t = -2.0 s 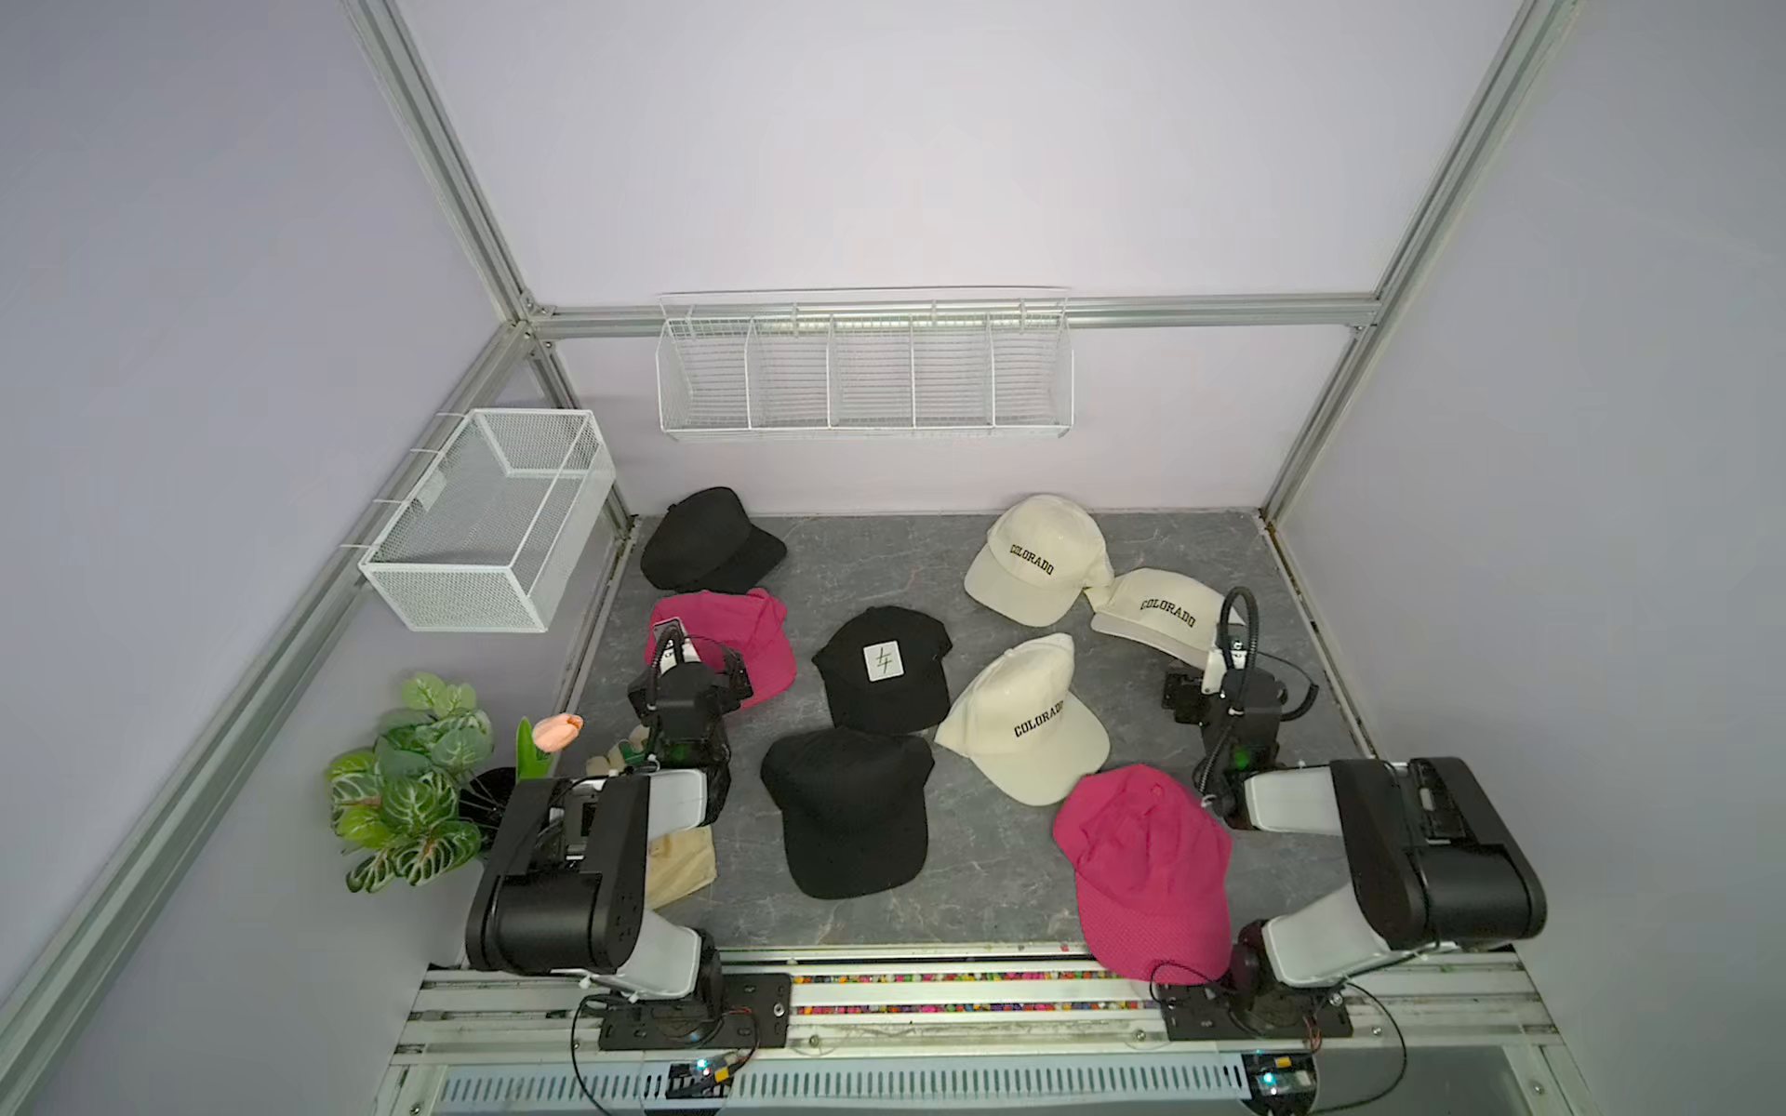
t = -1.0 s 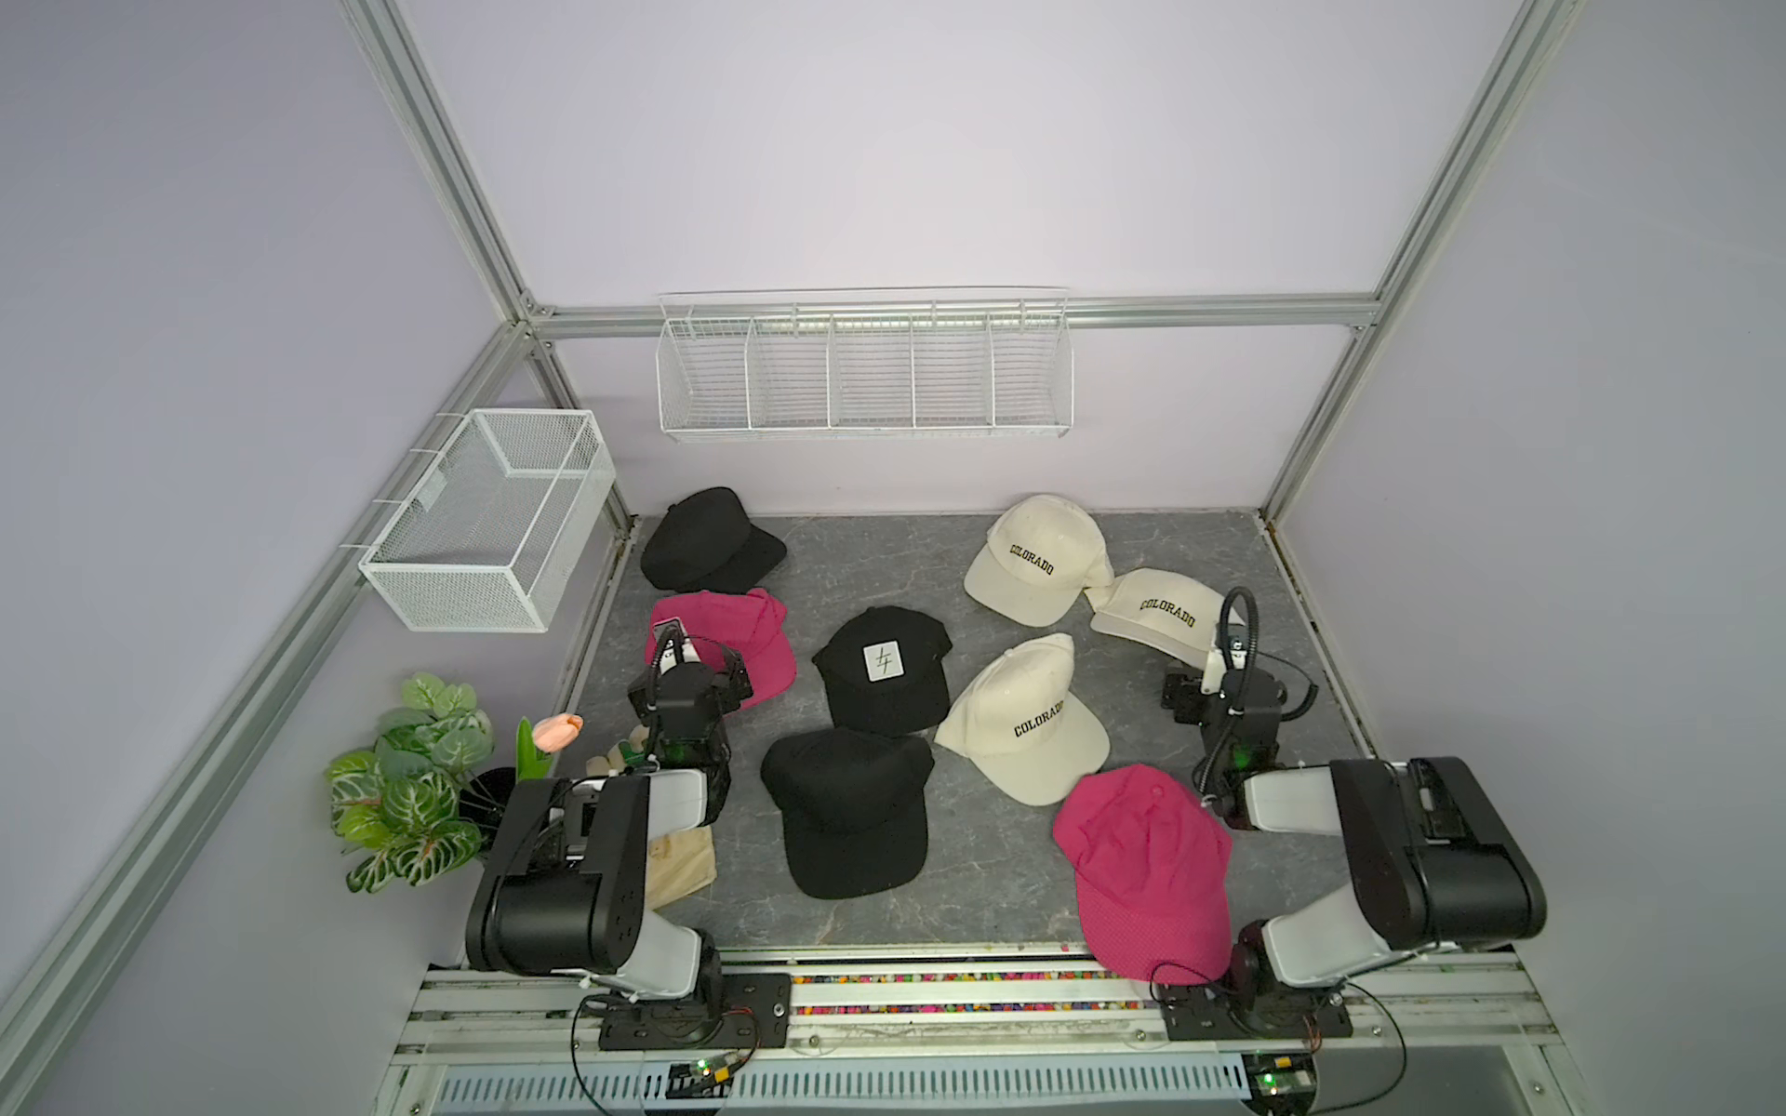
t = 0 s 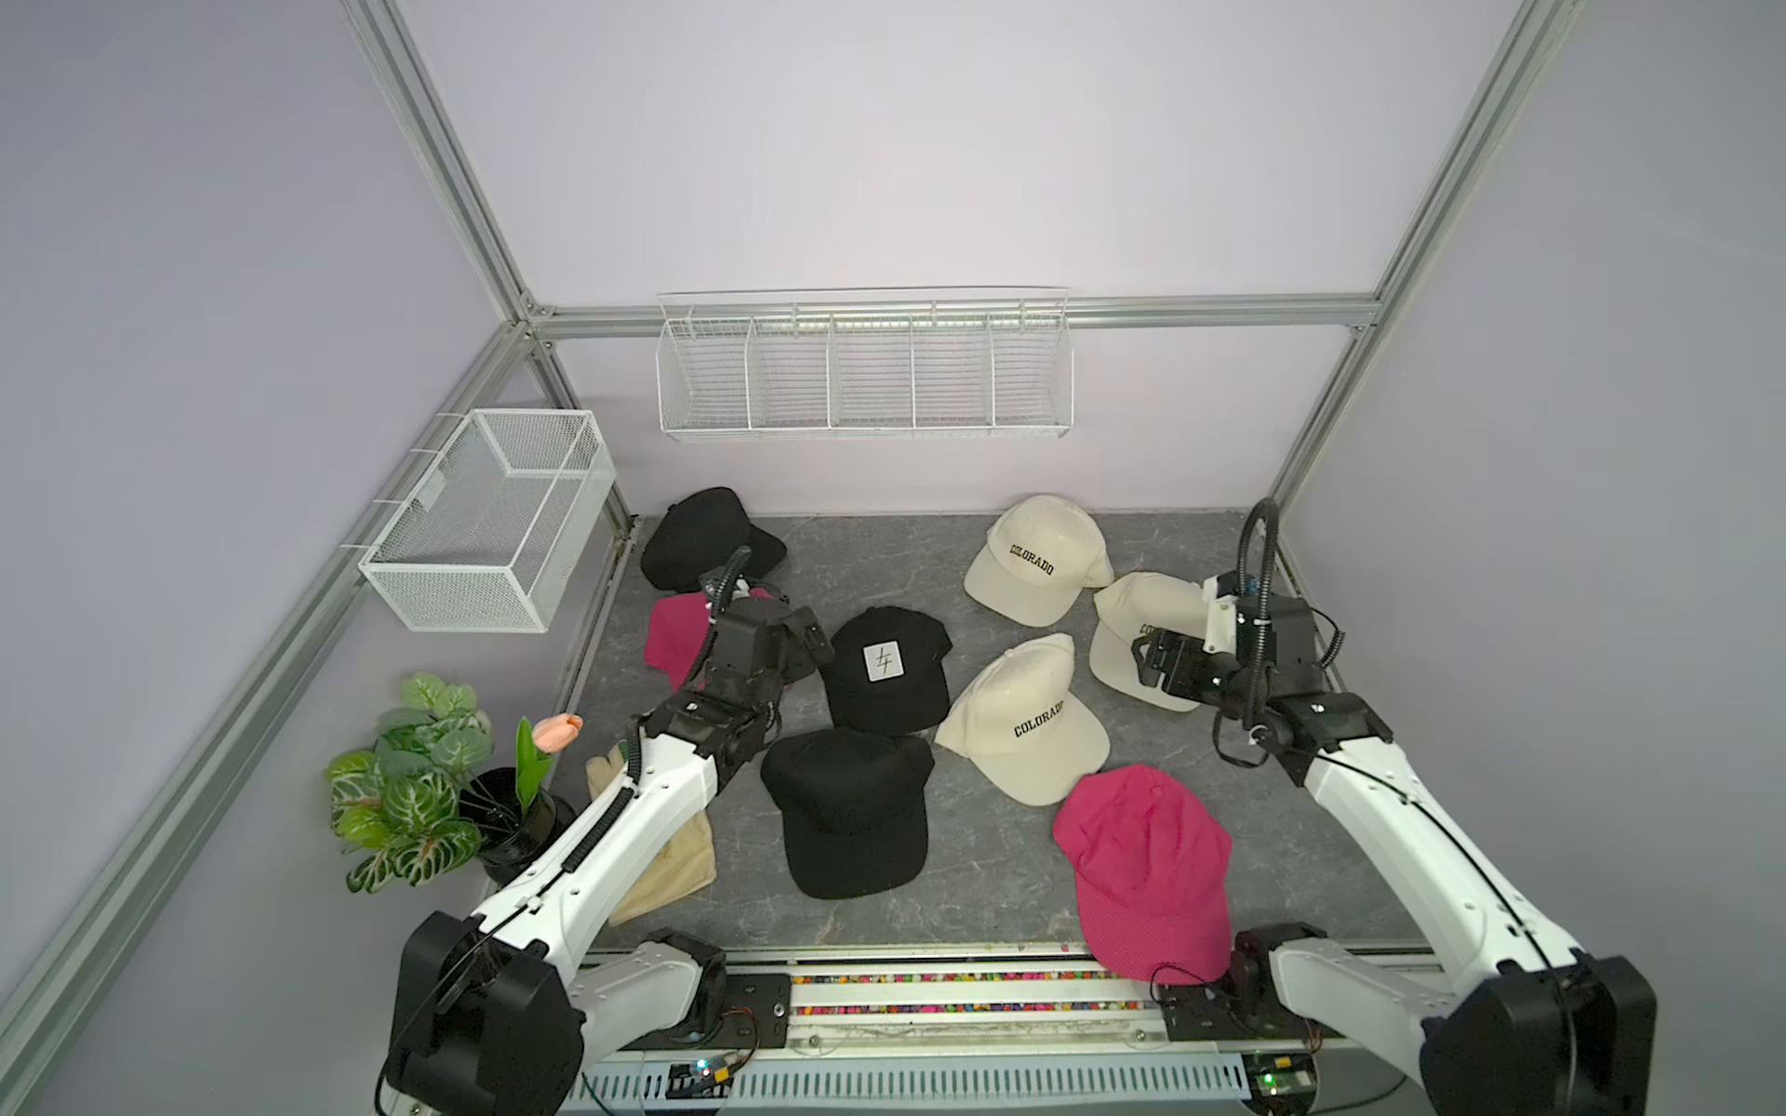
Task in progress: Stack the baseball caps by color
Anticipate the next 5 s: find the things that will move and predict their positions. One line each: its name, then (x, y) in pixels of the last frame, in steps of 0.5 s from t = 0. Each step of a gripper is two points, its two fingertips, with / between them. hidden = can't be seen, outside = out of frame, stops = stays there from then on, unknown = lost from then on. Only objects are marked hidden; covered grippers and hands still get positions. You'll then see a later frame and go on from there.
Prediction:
black cap with white patch: (885, 670) (885, 670) (876, 664) (871, 658) (871, 658) (868, 656) (871, 656) (871, 656) (871, 656) (871, 650) (883, 610)
plain black cap: (848, 809) (848, 809) (848, 809) (812, 823) (790, 823) (790, 823) (790, 823) (790, 823) (790, 823) (786, 819) (784, 806)
cream Colorado cap: (1024, 723) (1024, 723) (1019, 697) (1010, 686) (1010, 686) (1017, 685) (1053, 681) stops
pink cap: (1147, 870) (1147, 870) (1158, 812) (1175, 778) (1175, 778) (1180, 780) (1199, 784) (1219, 787) stops
robot's left gripper: (739, 647)/(807, 617) (892, 702)/(957, 702) (966, 786)/(1024, 799) (911, 744)/(972, 743) (884, 716)/(947, 710) (828, 682)/(891, 653) (860, 673)/(906, 631) (883, 716)/(918, 665) (896, 735)/(926, 685) (867, 719)/(891, 670) (878, 652)/(879, 651)
robot's right gripper: (1135, 644)/(1190, 660) (1115, 817)/(1174, 841) (1089, 740)/(1149, 759) (1125, 695)/(1183, 715) (1013, 650)/(1060, 656) (911, 663)/(955, 666) (961, 661)/(1009, 670) (976, 626)/(1022, 636) (985, 626)/(1032, 635) (1009, 616)/(1058, 625) (1031, 604)/(1079, 616)

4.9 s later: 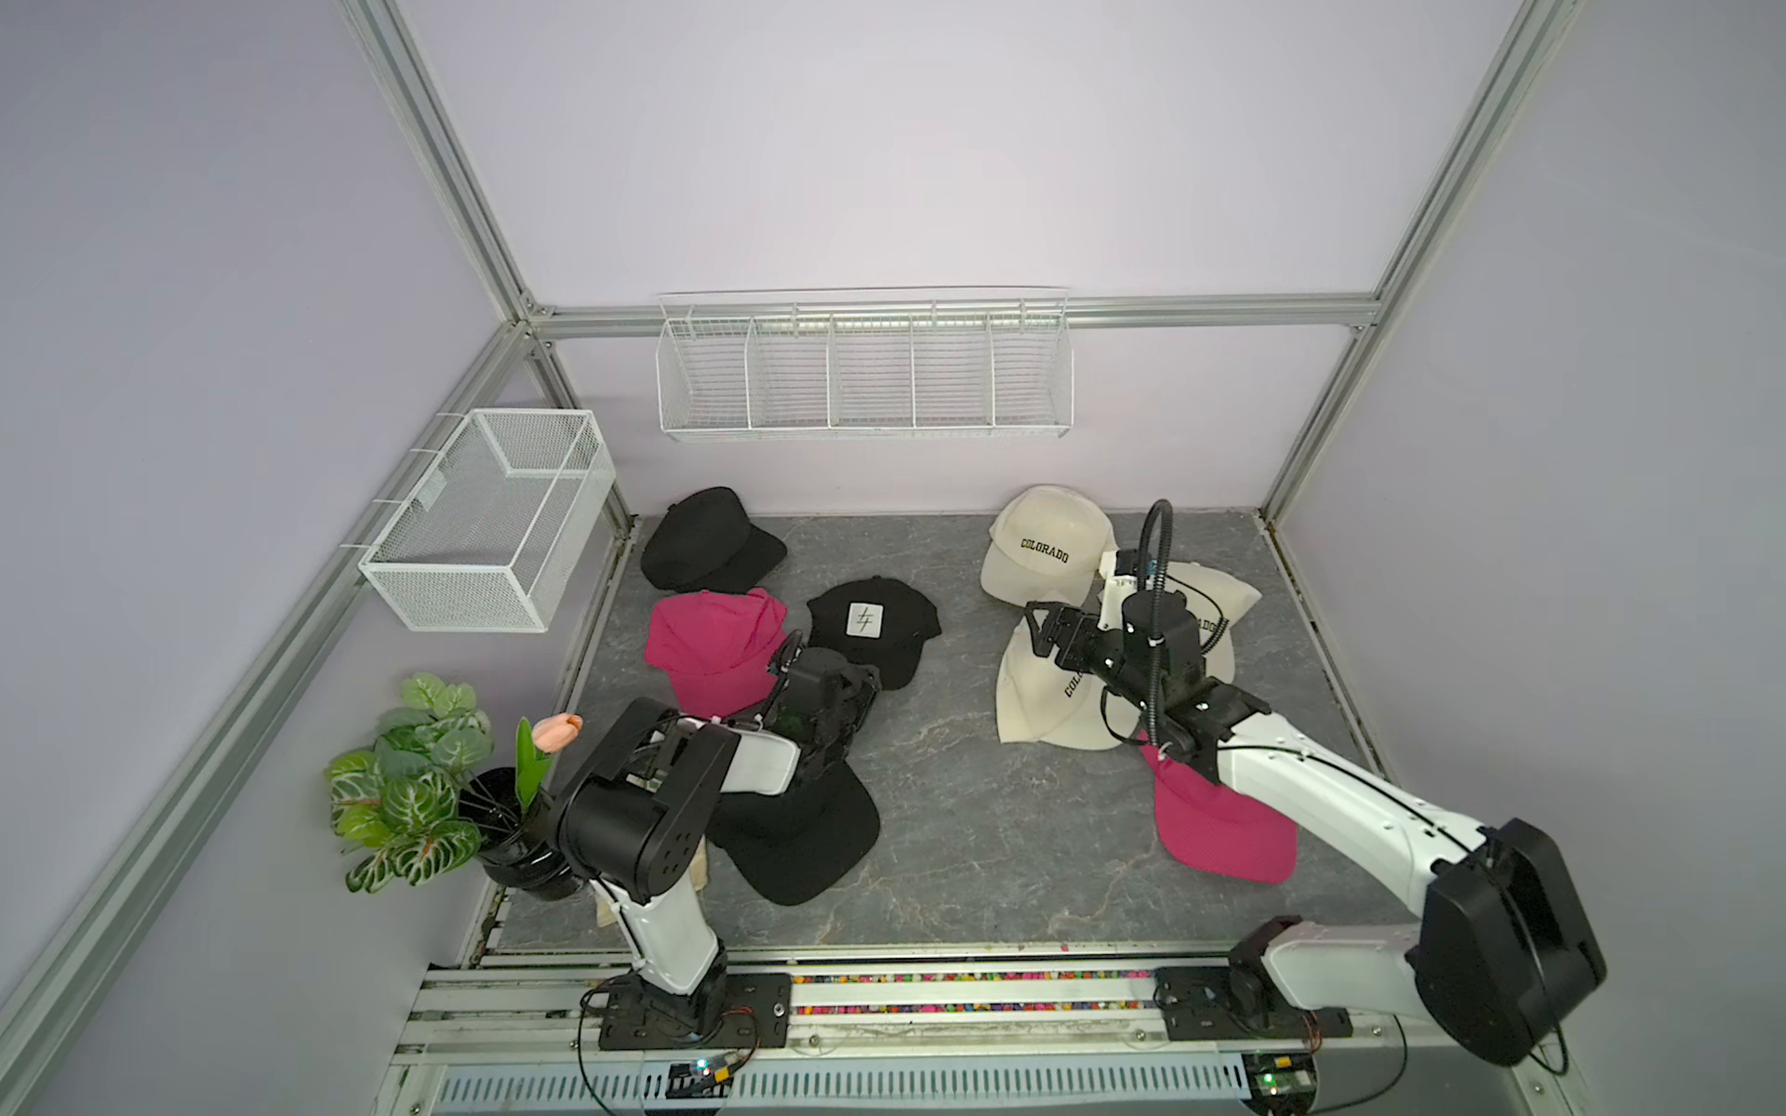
black cap with white patch: (874, 633) (910, 547) (972, 526) (1018, 548) (1034, 555) (1029, 562) (1018, 558) (1007, 568) (1000, 627) (977, 651) (962, 693)
robot's left gripper: (868, 686)/(876, 670) (903, 586)/(905, 584) (946, 563)/(948, 562) (968, 586)/(970, 585) (973, 588)/(975, 588) (963, 593)/(965, 592) (951, 587)/(953, 587) (939, 591)/(940, 590) (852, 593)/(906, 582) (865, 559)/(919, 598) (910, 625)/(927, 698)
robot's right gripper: (1027, 606)/(1076, 617) (1065, 575)/(1108, 589) (1071, 552)/(1093, 570) (1080, 529)/(1088, 541) (1077, 538)/(1079, 540) (1084, 549)/(1077, 544) (1079, 552)/(1079, 552) (1068, 566)/(1068, 566) (1016, 590)/(1016, 590) (971, 644)/(971, 643) (969, 708)/(967, 704)

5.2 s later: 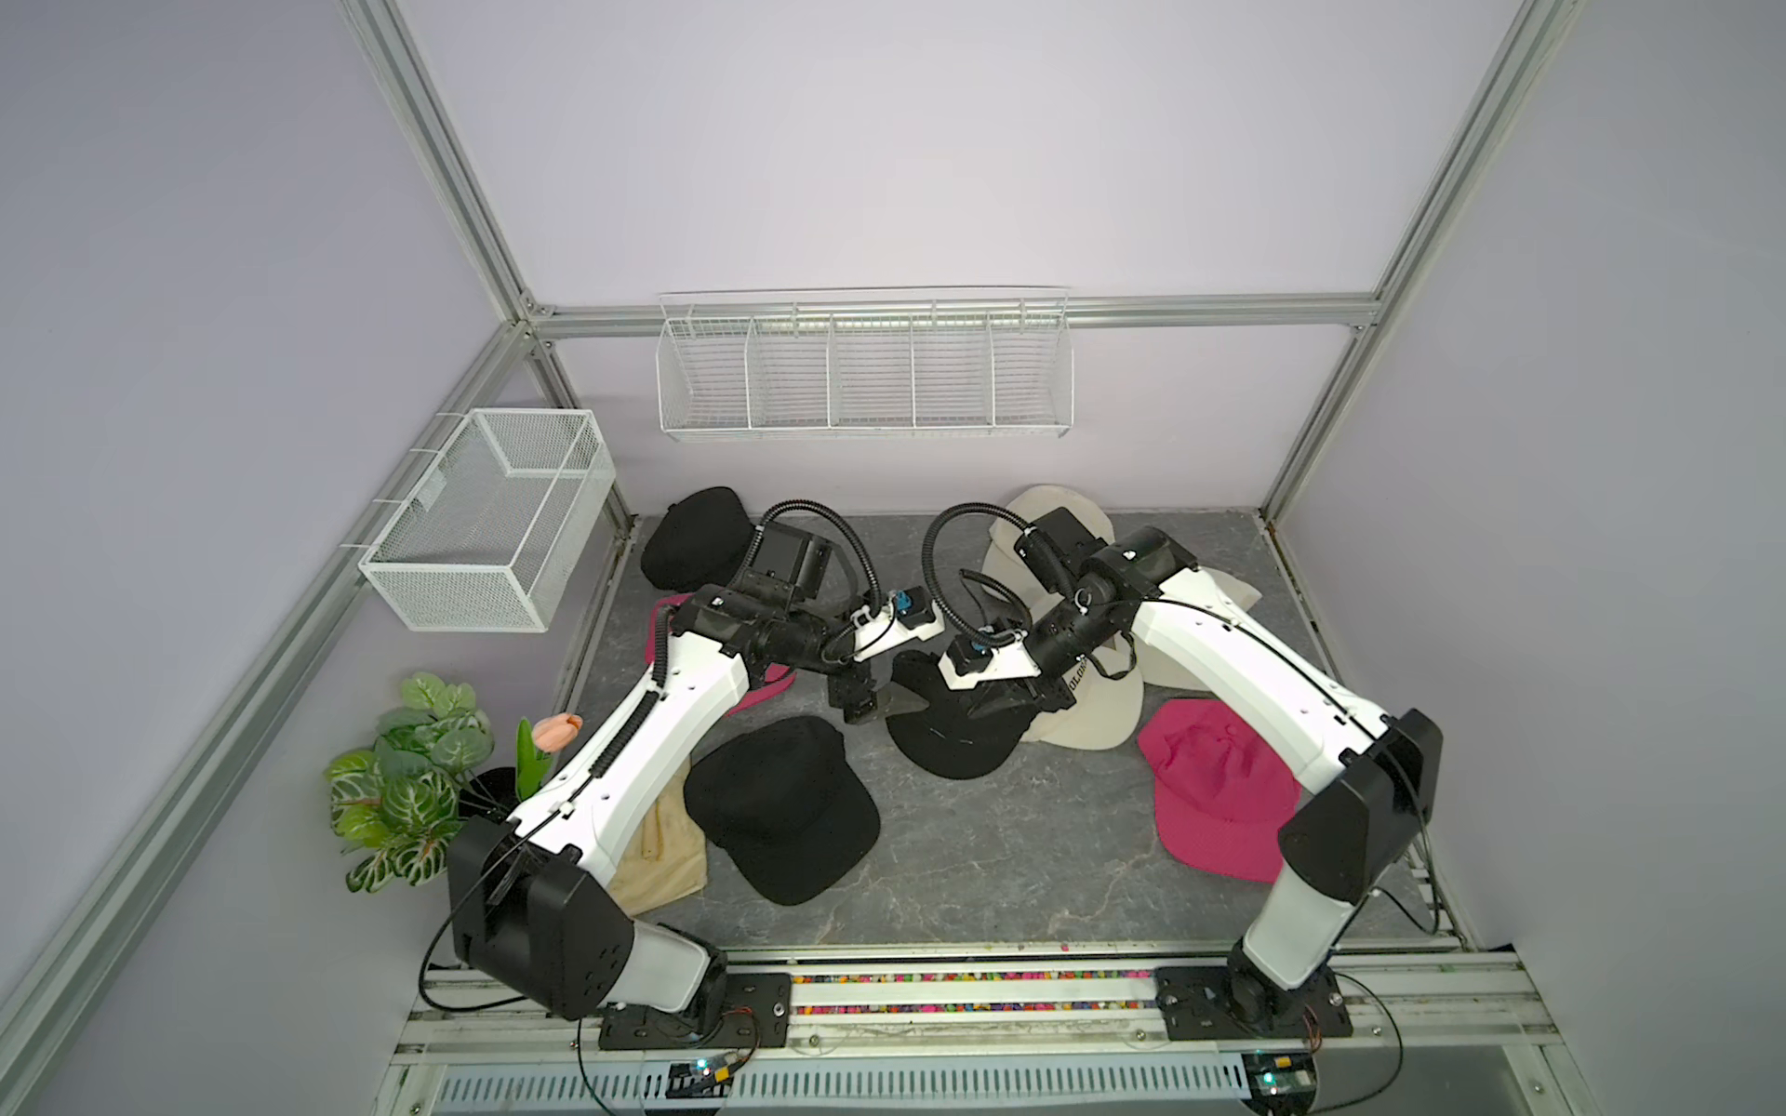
black cap with white patch: (957, 714) (946, 714) (937, 712) (932, 699) (925, 674) (924, 652) (920, 643) stops
robot's left gripper: (914, 637)/(924, 704) (914, 680)/(914, 698) (896, 670)/(897, 673) (901, 648)/(901, 651) (889, 632)/(891, 633) (889, 602)/(891, 603) (834, 584)/(891, 593) (827, 631)/(882, 614) (848, 657)/(892, 627) (868, 656)/(910, 626) (862, 647)/(907, 617)
robot's right gripper: (973, 717)/(970, 712) (970, 718)/(967, 713) (1001, 726)/(984, 690) (1006, 699)/(1003, 691) (974, 646)/(973, 644) (965, 622)/(967, 618) (959, 600)/(993, 578) (949, 624)/(994, 616) (946, 604)/(989, 613) (930, 630)/(972, 641) (924, 623)/(967, 635)

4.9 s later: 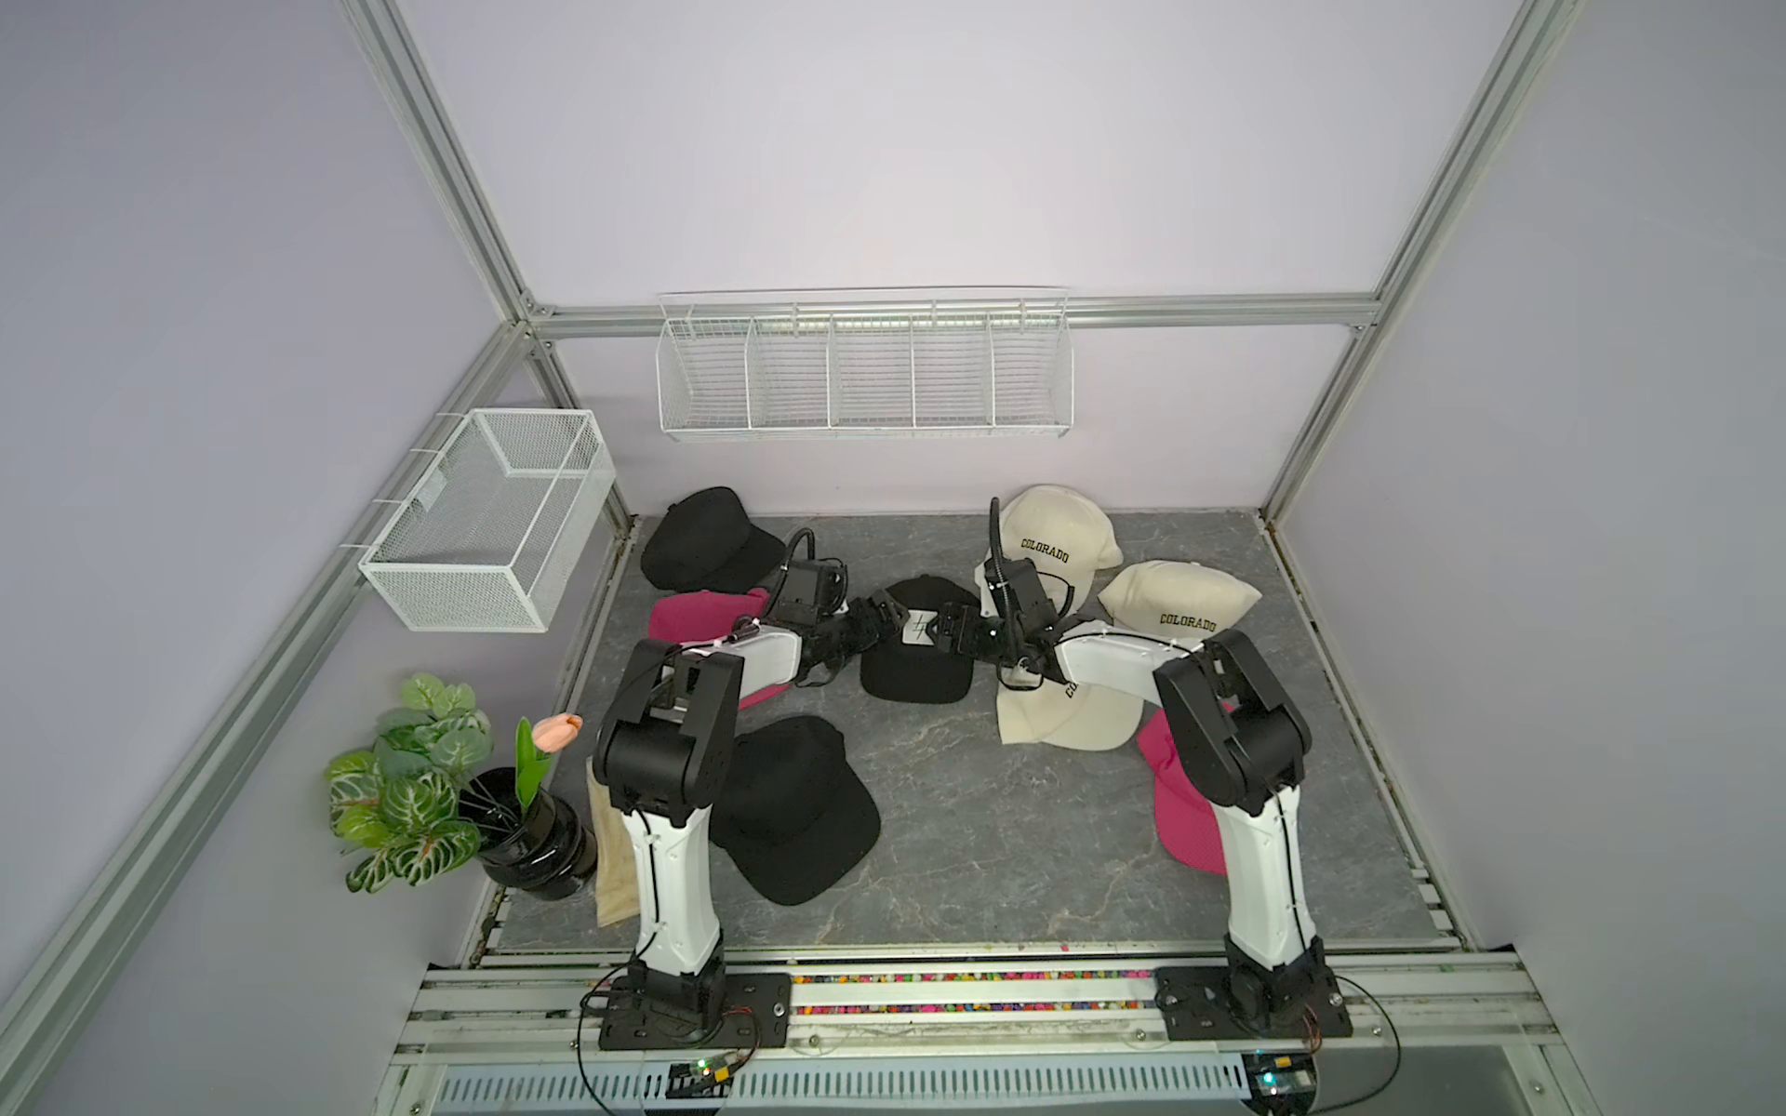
plain black cap: (784, 806) (784, 806) (784, 806) (784, 806) (784, 806) (784, 806) (784, 791) (854, 639) (904, 529) (913, 520) (911, 513)
robot's left gripper: (865, 646)/(909, 616) (862, 649)/(907, 619) (838, 634)/(889, 604) (745, 662)/(805, 621) (671, 691)/(735, 642) (676, 698)/(739, 648) (707, 687)/(765, 640) (735, 621)/(787, 578) (804, 597)/(836, 557) (872, 586)/(893, 556) (896, 561)/(898, 559)
robot's right gripper: (926, 628)/(968, 641) (926, 616)/(969, 628) (940, 608)/(984, 612) (920, 711)/(948, 657) (875, 860)/(856, 796) (858, 861)/(838, 826) (838, 808)/(838, 806) (899, 681)/(899, 679) (940, 590)/(942, 588) stops

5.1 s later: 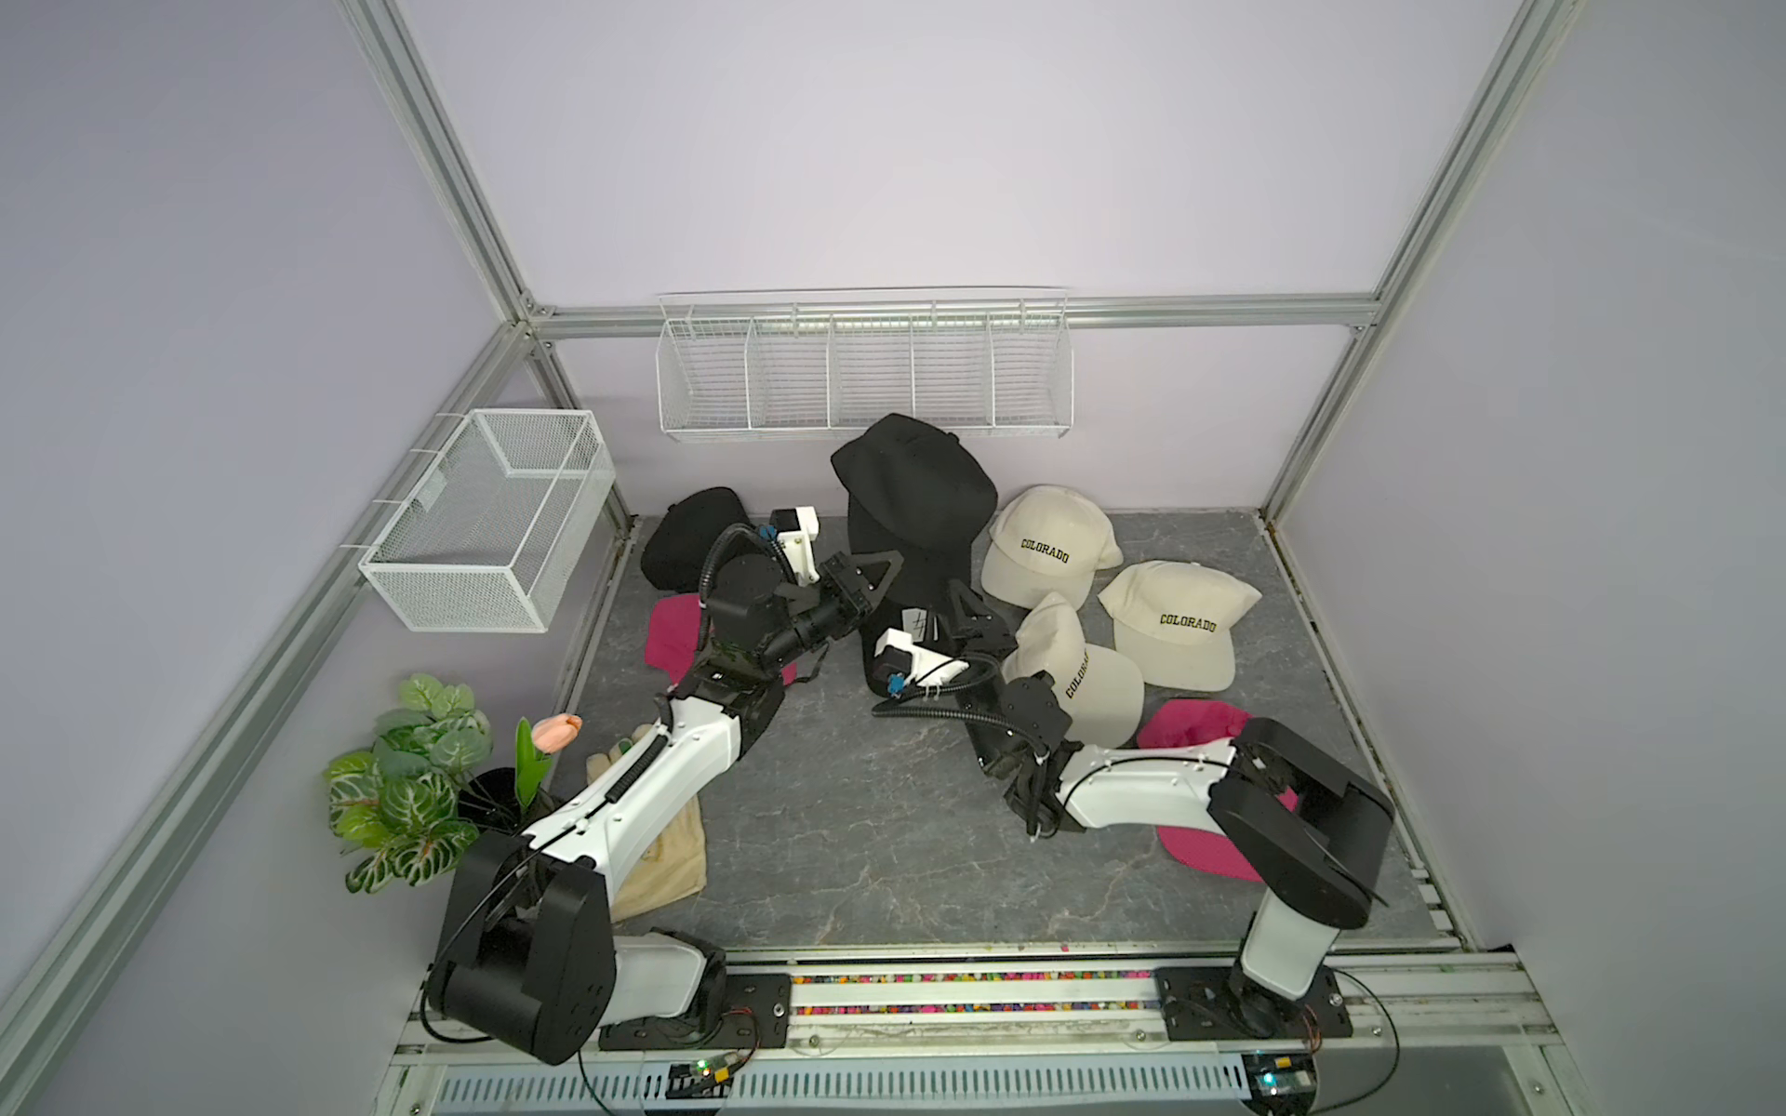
plain black cap: (910, 511) (856, 502) (876, 519) (927, 553) (956, 600) (980, 622) (985, 620) (975, 618) (970, 614) (966, 602) (993, 633)
robot's left gripper: (896, 560)/(897, 558) (847, 557)/(849, 556) (848, 566)/(851, 566) (886, 597)/(889, 598) (913, 656)/(914, 658) (924, 654)/(925, 657) (924, 640)/(924, 643) (910, 629)/(911, 632) (909, 618)/(910, 620) (910, 607)/(912, 609) (831, 572)/(887, 594)
robot's right gripper: (933, 602)/(953, 581) (968, 611)/(1023, 570) (1046, 601)/(1103, 592) (1063, 578)/(1109, 574) (1046, 602)/(1066, 579) (1049, 644)/(1058, 599) (1030, 691)/(1021, 629) (1037, 691)/(1025, 654) (1020, 661)/(1019, 658) stops

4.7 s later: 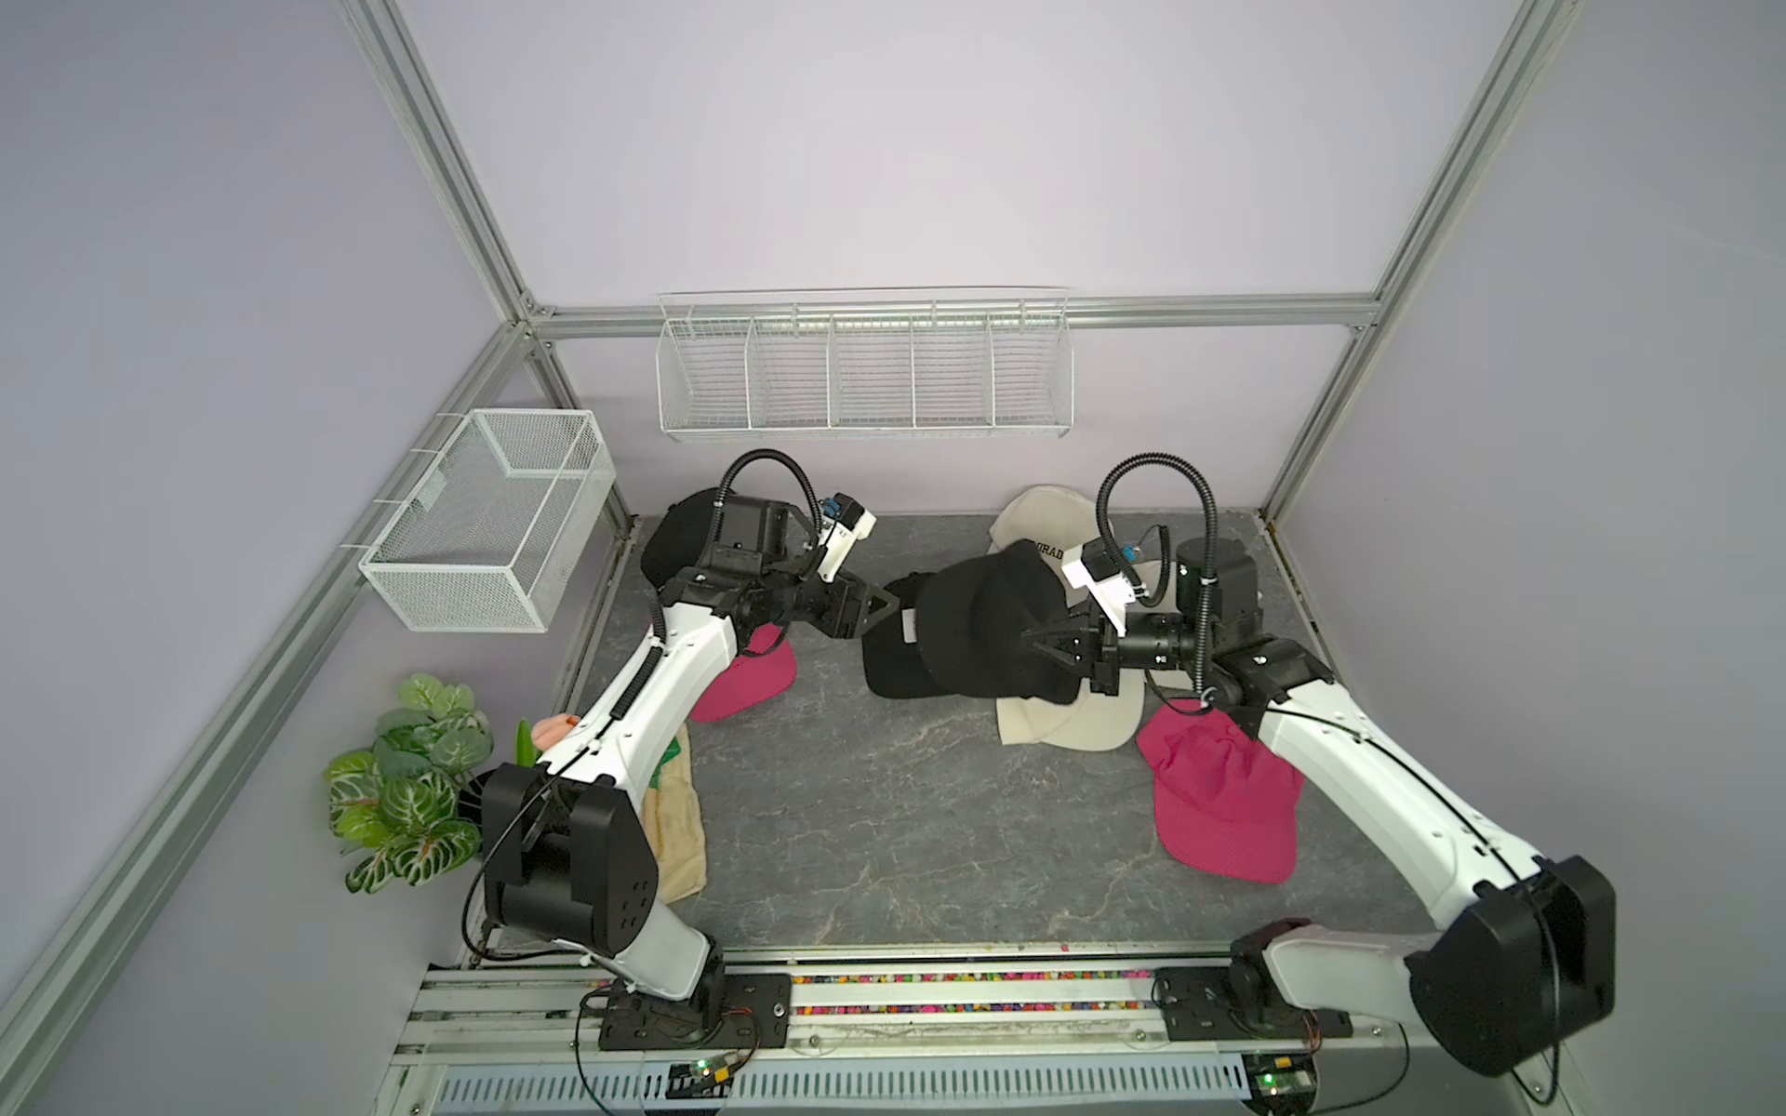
plain black cap: (996, 619) (990, 645) (984, 670) (976, 692) (965, 703) (954, 714) (939, 731) (913, 762) (915, 757) (908, 756) (926, 715)
robot's left gripper: (869, 589)/(896, 604) (836, 557)/(893, 588) (895, 599)/(928, 656) (924, 633)/(940, 700) (937, 646)/(944, 700) (945, 681)/(944, 718) (914, 684)/(914, 686) (905, 703)/(904, 706) (905, 700)/(904, 704) (896, 688)/(896, 691) (900, 638)/(901, 640)
robot's right gripper: (1019, 640)/(1020, 637) (1004, 670)/(1004, 667) (987, 725)/(987, 722) (981, 745)/(980, 739) (977, 761)/(975, 755) (976, 757)/(974, 750) (982, 762)/(973, 736) (1018, 779)/(1007, 747) (1006, 778)/(996, 749) (1010, 769)/(1005, 757) (1019, 709)/(1018, 707)

